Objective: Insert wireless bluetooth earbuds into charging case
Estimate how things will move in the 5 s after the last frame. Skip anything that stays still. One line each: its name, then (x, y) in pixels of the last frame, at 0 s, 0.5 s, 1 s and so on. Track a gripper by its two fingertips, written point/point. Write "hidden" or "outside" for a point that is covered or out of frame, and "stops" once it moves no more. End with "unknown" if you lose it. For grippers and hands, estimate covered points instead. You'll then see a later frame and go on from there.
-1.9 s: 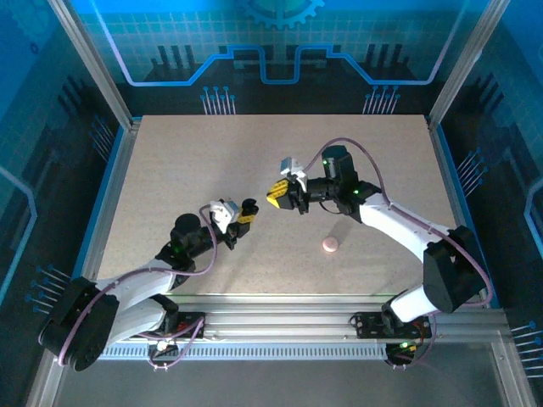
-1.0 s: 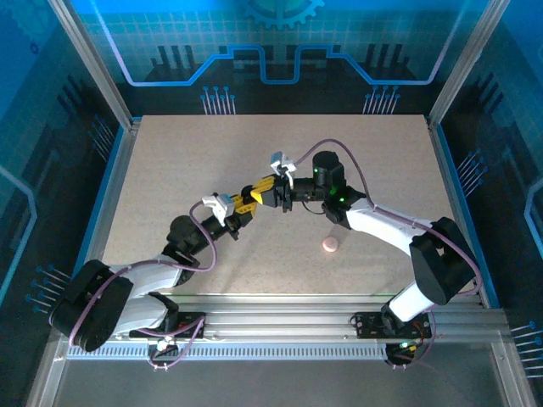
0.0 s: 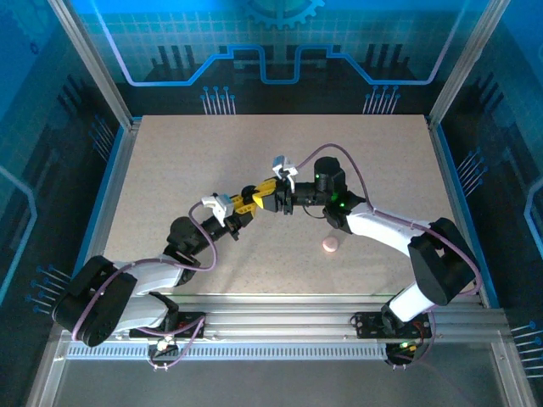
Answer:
black charging case: (249, 195) (251, 196) (252, 198) (254, 201) (254, 203) (254, 204) (254, 206) (253, 206) (253, 207) (256, 208) (265, 204)
robot's left gripper: (252, 197)/(255, 201) (251, 197)/(255, 201) (254, 201)/(257, 205) (255, 204)/(258, 208) (255, 204)/(257, 208) (255, 206)/(257, 210) (254, 205)/(257, 210) (254, 206)/(257, 211) (251, 205)/(256, 212) (248, 200)/(258, 214) (236, 197)/(252, 212)
robot's right gripper: (254, 193)/(256, 188) (257, 195)/(261, 186) (270, 207)/(275, 191) (264, 207)/(266, 189) (259, 211)/(259, 195) (266, 207)/(265, 192) (263, 206)/(262, 193) (257, 206)/(256, 198) (257, 201)/(257, 201) (261, 203)/(261, 203) (269, 195)/(269, 195)

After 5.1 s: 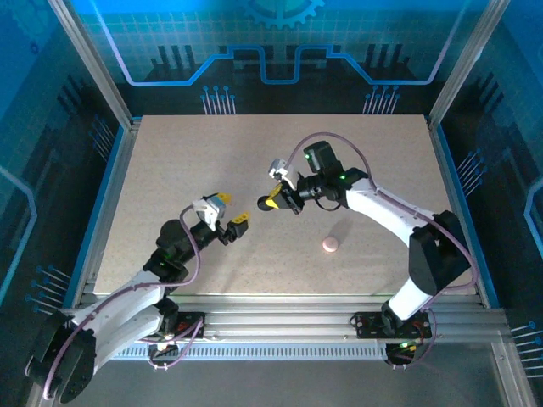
pink charging case: (330, 244) (330, 244) (330, 244) (330, 244) (330, 244) (330, 244) (330, 244) (330, 244) (318, 228) (286, 212) (259, 213)
robot's left gripper: (230, 196)/(248, 211) (211, 202)/(232, 211) (203, 202)/(225, 209) (203, 203)/(225, 210) (202, 207)/(224, 213) (206, 214)/(226, 218) (206, 214)/(226, 218) (206, 215)/(226, 218) (211, 216)/(229, 221) (237, 221)/(249, 234) (250, 218)/(261, 233)
robot's right gripper: (271, 197)/(271, 196) (270, 200)/(270, 199) (267, 204)/(267, 204) (268, 203)/(273, 202) (279, 203)/(288, 200) (319, 229)/(334, 228) (327, 243)/(347, 242) (323, 243)/(341, 240) (322, 238)/(335, 237) (282, 198)/(290, 202) (254, 207)/(261, 211)

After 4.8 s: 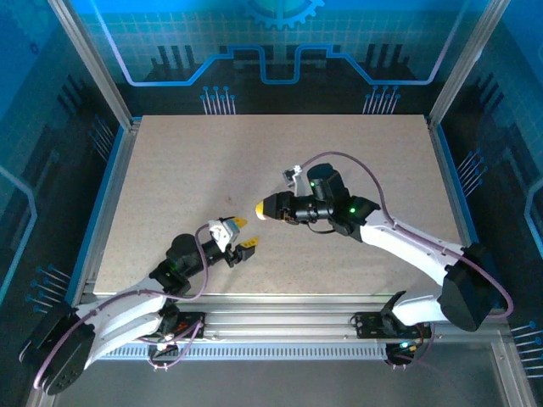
pink charging case: (263, 212) (253, 215) (252, 215) (255, 215) (258, 216) (261, 222) (265, 231) stops
robot's left gripper: (247, 222)/(258, 237) (247, 210)/(260, 224) (247, 206)/(259, 218) (251, 209)/(257, 215) (255, 212)/(258, 217) (261, 224)/(263, 229) (263, 229)/(265, 234) (263, 230)/(265, 235) (262, 228)/(266, 239) stops
robot's right gripper: (260, 205)/(268, 208) (251, 209)/(258, 212) (250, 209)/(258, 212) (249, 208)/(258, 211) (259, 202)/(275, 199) (281, 215)/(287, 201) (277, 230)/(276, 217) (270, 233)/(268, 221) (269, 231)/(268, 226) stops

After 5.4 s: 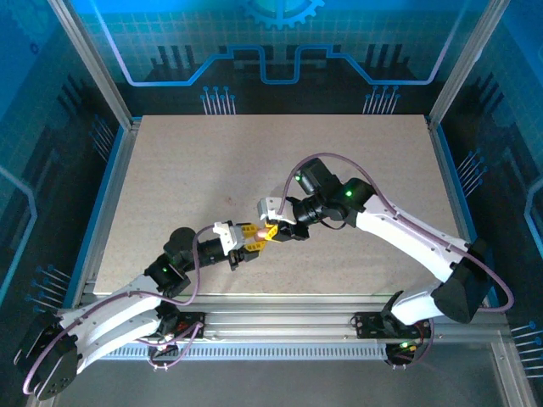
pink charging case: (264, 233) (264, 232) (264, 231) (264, 230) (256, 224) (256, 225) (256, 226) (255, 224) (255, 223) (254, 221) (252, 219)
robot's left gripper: (262, 231)/(266, 241) (263, 234)/(265, 239) (263, 233)/(265, 238) (263, 233)/(265, 238) (253, 222)/(256, 226) (255, 226)/(258, 230) (256, 226)/(258, 231) (255, 225)/(257, 229) (256, 227)/(258, 232) (255, 225)/(257, 230) (251, 220)/(254, 224)
robot's right gripper: (267, 232)/(266, 227) (266, 235)/(265, 223) (267, 231)/(267, 218) (271, 217)/(273, 204) (274, 207)/(279, 193) (262, 223)/(263, 206) (259, 224)/(260, 208) (259, 219)/(260, 205) (258, 210)/(261, 196) (257, 209)/(260, 195) (256, 207)/(260, 190)

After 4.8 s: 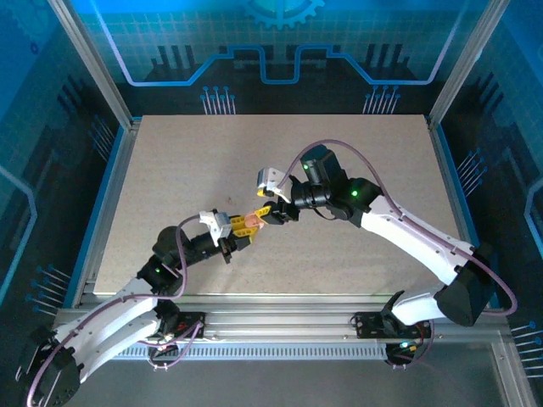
pink charging case: (254, 220) (250, 216) (249, 216) (247, 214) (221, 208) (196, 203) (185, 202) (184, 204) (182, 205) (183, 206) (187, 205)
robot's left gripper: (253, 222)/(255, 226) (249, 218)/(252, 222) (250, 219)/(252, 223) (247, 216)/(249, 220) (234, 208)/(237, 210) (197, 201)/(201, 201) (183, 207)/(187, 207) stops
robot's right gripper: (257, 208)/(260, 191) (256, 206)/(260, 189) (253, 205)/(257, 188) (251, 205)/(256, 187) (243, 198)/(250, 181) (236, 174)/(249, 166) (234, 186)/(245, 181) (228, 191)/(236, 187) (224, 198)/(232, 194) stops

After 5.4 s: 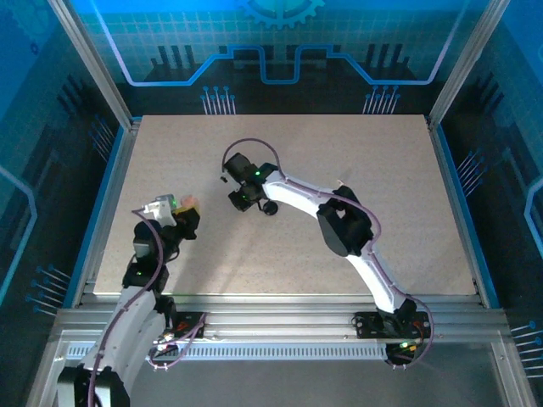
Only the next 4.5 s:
pink charging case: (189, 204) (222, 209) (249, 204) (267, 213) (276, 228) (277, 231) (279, 237) (279, 241) stops
robot's left gripper: (189, 207)/(193, 207) (221, 210)/(224, 211) (250, 203)/(253, 205) (267, 213)/(269, 216) (276, 229)/(278, 233) (276, 230)/(278, 234) (278, 235)/(279, 239) (280, 243)/(280, 247) stops
robot's right gripper: (239, 199)/(243, 197) (257, 187)/(262, 184) (270, 180)/(276, 177) (301, 193)/(306, 191) (323, 229)/(328, 227) (323, 234)/(330, 232) (309, 208)/(316, 201) (288, 244)/(290, 228) (282, 243)/(282, 230) (282, 240)/(282, 238)

